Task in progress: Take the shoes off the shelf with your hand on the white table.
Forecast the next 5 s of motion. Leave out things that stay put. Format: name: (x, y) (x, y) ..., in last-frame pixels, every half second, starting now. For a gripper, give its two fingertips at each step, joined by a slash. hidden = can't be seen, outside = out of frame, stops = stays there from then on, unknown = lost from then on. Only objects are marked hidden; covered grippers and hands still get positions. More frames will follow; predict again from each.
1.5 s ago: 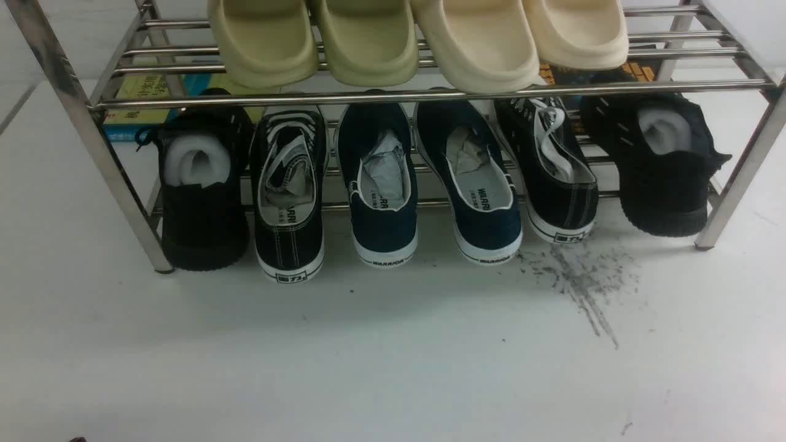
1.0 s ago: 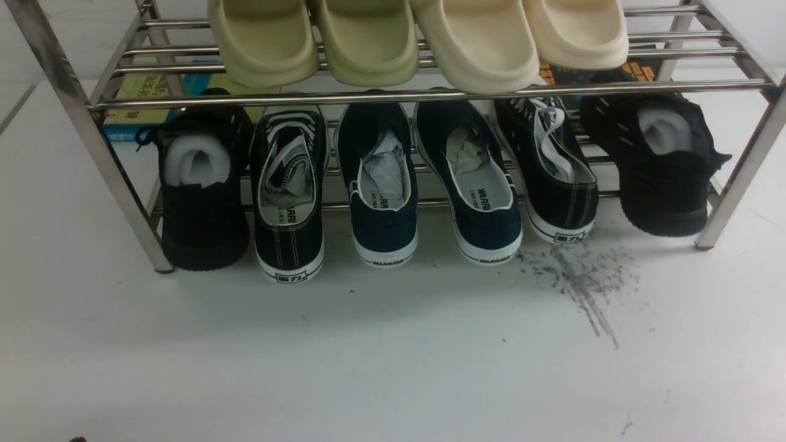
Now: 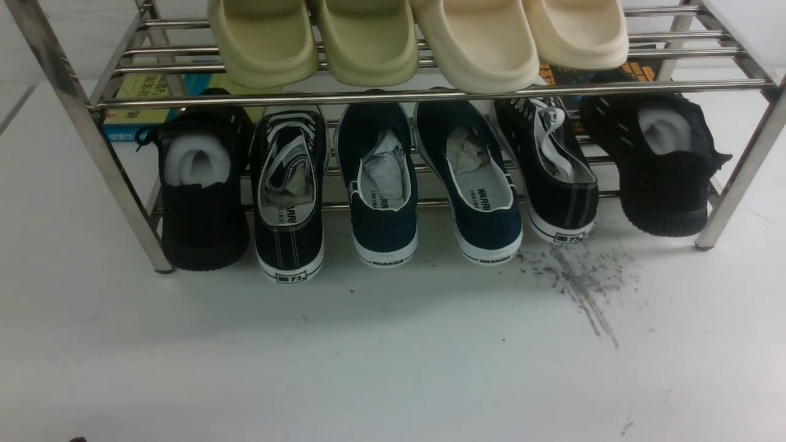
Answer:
navy slip-on shoe: (470, 179) (470, 179) (470, 179) (470, 179) (470, 179) (473, 180) (478, 182) (483, 184) (532, 204) (698, 362) (612, 376)
robot's right gripper: outside (785, 403)/(783, 421) outside (757, 389)/(759, 389) (545, 279)/(557, 273) (430, 216)/(475, 193) (440, 210)/(480, 189) (469, 225)/(472, 223) (506, 240)/(510, 238) outside outside

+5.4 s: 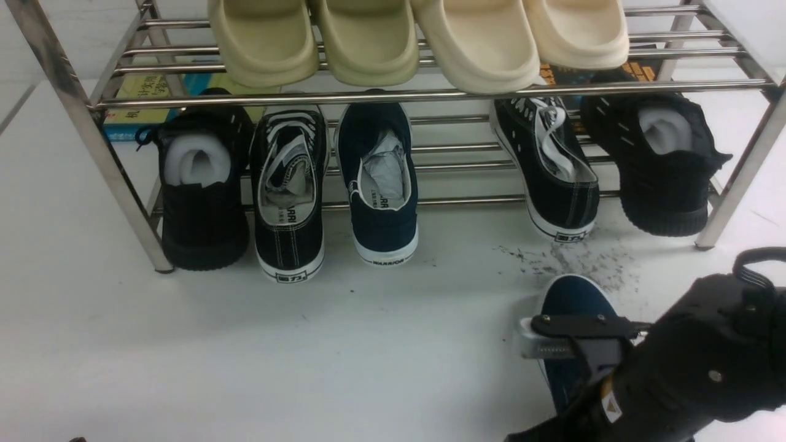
navy slip-on shoe: (379, 179) (379, 179) (379, 179) (379, 179) (379, 179) (379, 179) (379, 179) (379, 180) (377, 181) (438, 220) (499, 293)
robot's left gripper: outside outside outside/(124, 432) (68, 387)/(68, 371) (79, 364)/(79, 364) (354, 310)/(359, 309) (397, 195)/(441, 187) (381, 176)/(427, 177) (391, 188)/(425, 191) (436, 195)/(440, 195) (572, 312)/(577, 313)

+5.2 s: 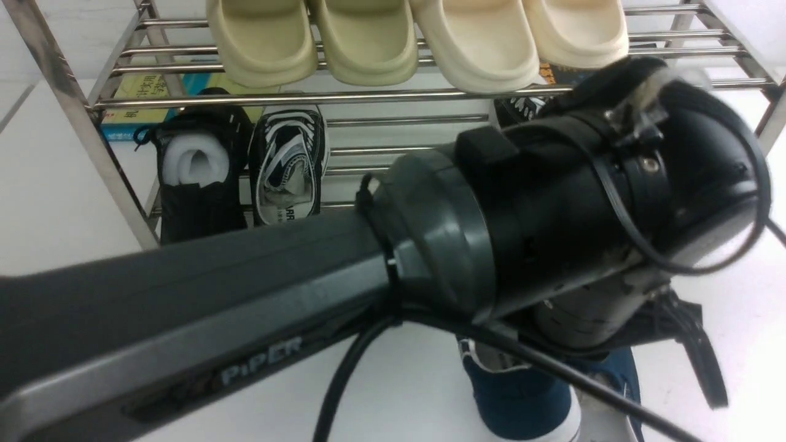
navy slip-on shoe: (496, 329) (448, 351) (451, 361) stops
robot's left gripper: (553, 334)/(557, 334) (496, 370)/(500, 370) (496, 407)/(510, 410) (536, 315)/(588, 329) (527, 191)/(527, 191) (511, 163)/(511, 163) (508, 160)/(511, 161) (505, 157)/(511, 158) (496, 142)/(502, 144) outside (135, 120)/(141, 122)

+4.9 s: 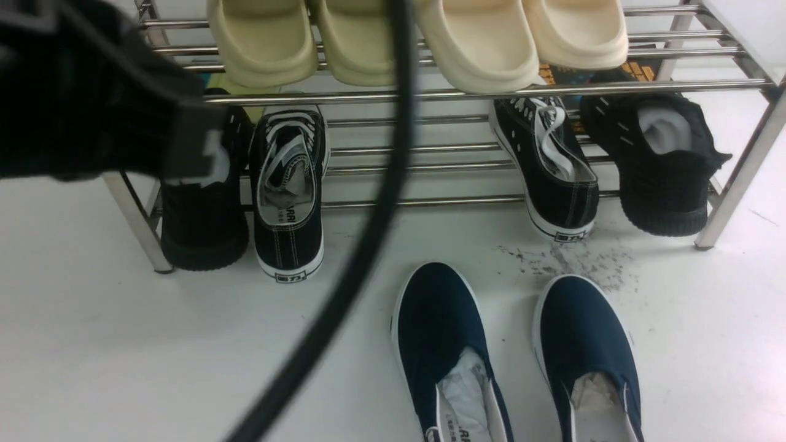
robot's left gripper: (181, 91)/(187, 93) (130, 347)/(135, 348) (227, 370)/(231, 371) (229, 373)/(232, 374) (276, 338)/(279, 338) (266, 317)/(271, 319) (216, 409)/(221, 409) outside outside stops

